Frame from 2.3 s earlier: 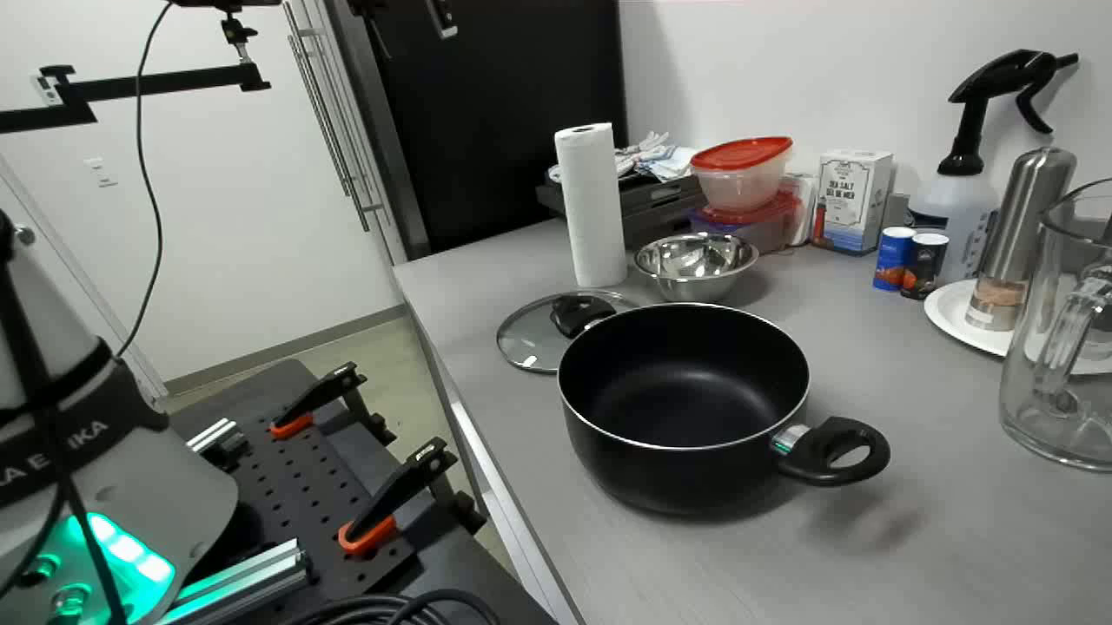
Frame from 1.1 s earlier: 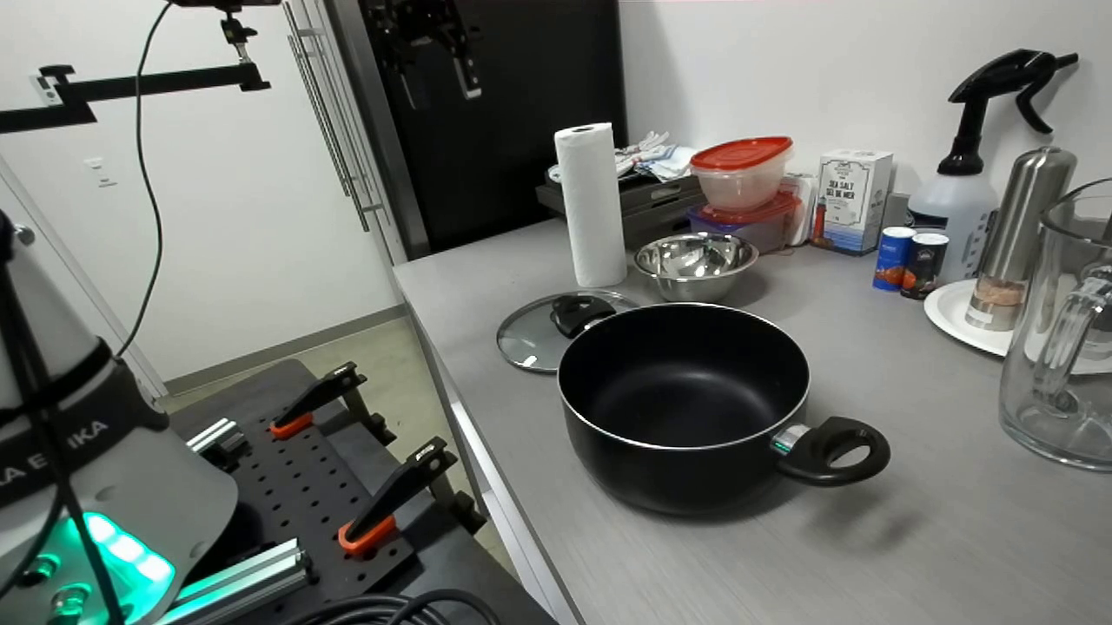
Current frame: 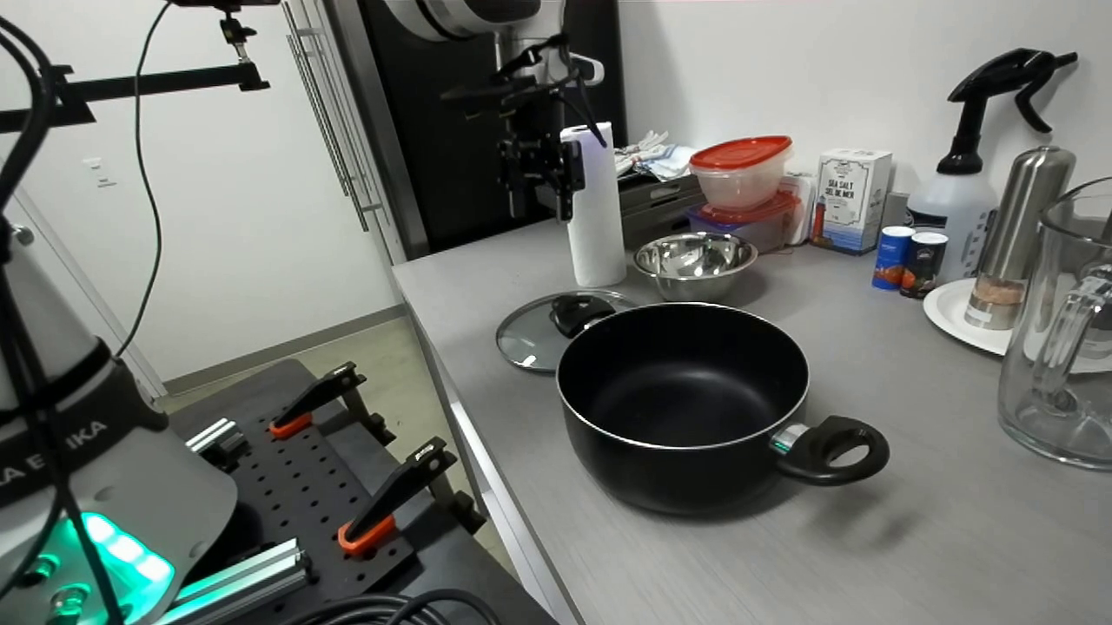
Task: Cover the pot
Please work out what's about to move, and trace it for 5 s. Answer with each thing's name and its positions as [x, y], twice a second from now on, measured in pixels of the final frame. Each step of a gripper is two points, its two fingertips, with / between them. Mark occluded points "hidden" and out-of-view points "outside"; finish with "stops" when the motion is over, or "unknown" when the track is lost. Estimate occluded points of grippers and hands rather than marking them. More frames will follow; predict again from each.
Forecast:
glass lid with black knob: [568, 330] [568, 330] [568, 330] [568, 330] [568, 330] [570, 331] [568, 331] [547, 320] [518, 286] [514, 255] [549, 246]
gripper: [564, 223]/[522, 217] [581, 259]/[540, 250] [590, 283]/[551, 272] [593, 300]/[554, 288] [589, 311]/[552, 299] [579, 314]/[558, 307] [577, 314]/[557, 307] [557, 302]/[536, 296] [522, 272]/[500, 268] [509, 224]/[486, 220] [537, 205]/[513, 200]

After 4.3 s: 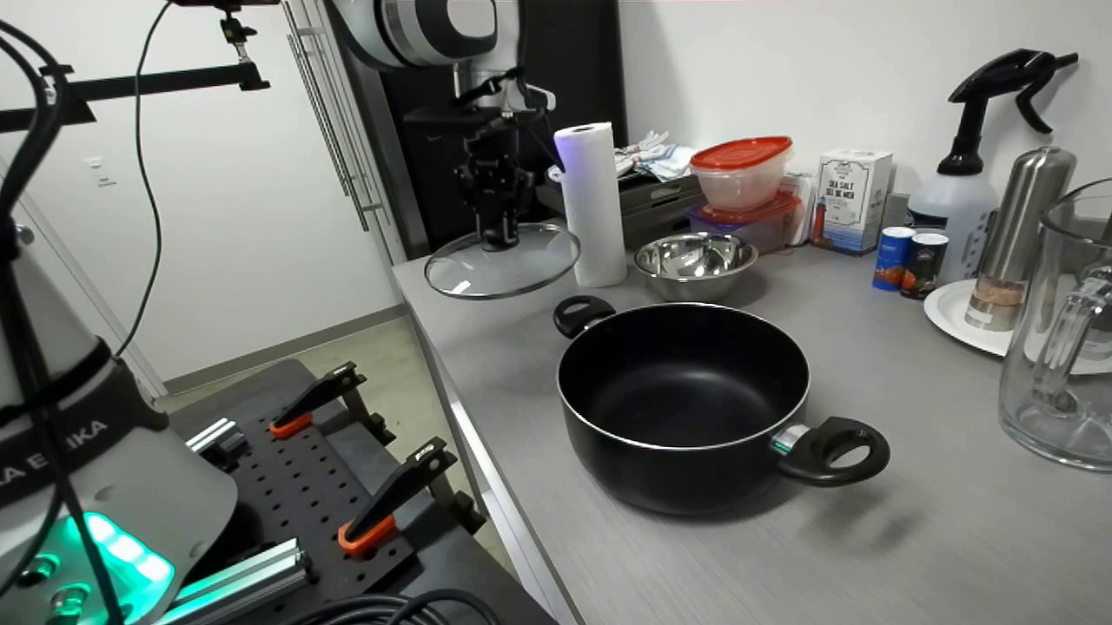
glass lid with black knob: [502, 259] [537, 249] [573, 239] [606, 238] [632, 257] [650, 281] [665, 306] [666, 325] [673, 335] [675, 344] [678, 352]
gripper: [510, 240]/[487, 236] [522, 206]/[498, 202] [571, 206]/[548, 200] [610, 213]/[585, 206] [634, 231]/[609, 224] [654, 252]/[628, 242] [668, 278]/[644, 263] [667, 300]/[646, 281] [673, 311]/[654, 290] [673, 319]/[655, 297] [672, 332]/[656, 308]

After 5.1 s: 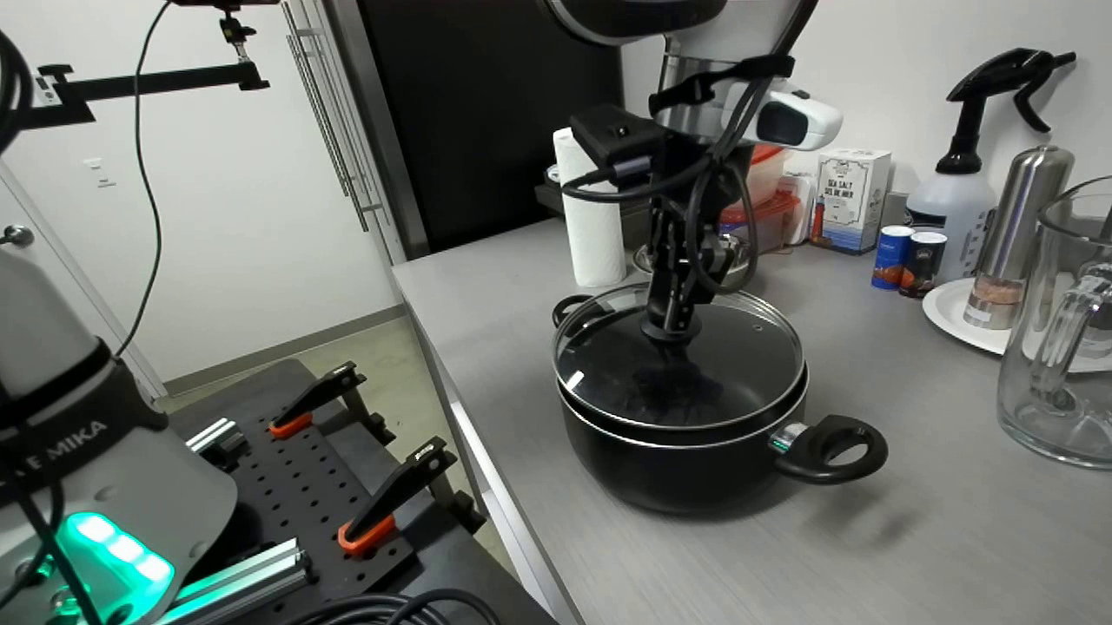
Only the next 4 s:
glass lid with black knob: [679, 354] [683, 357] [687, 360] [690, 363] [698, 367] stops
gripper: [674, 333]/[659, 308] [680, 335]/[664, 309] [682, 336]/[666, 311] [686, 340]/[671, 314] [693, 344]/[676, 320] [700, 341]/[682, 318] [712, 338]/[678, 298] [715, 333]/[680, 293] [710, 315]/[675, 277]

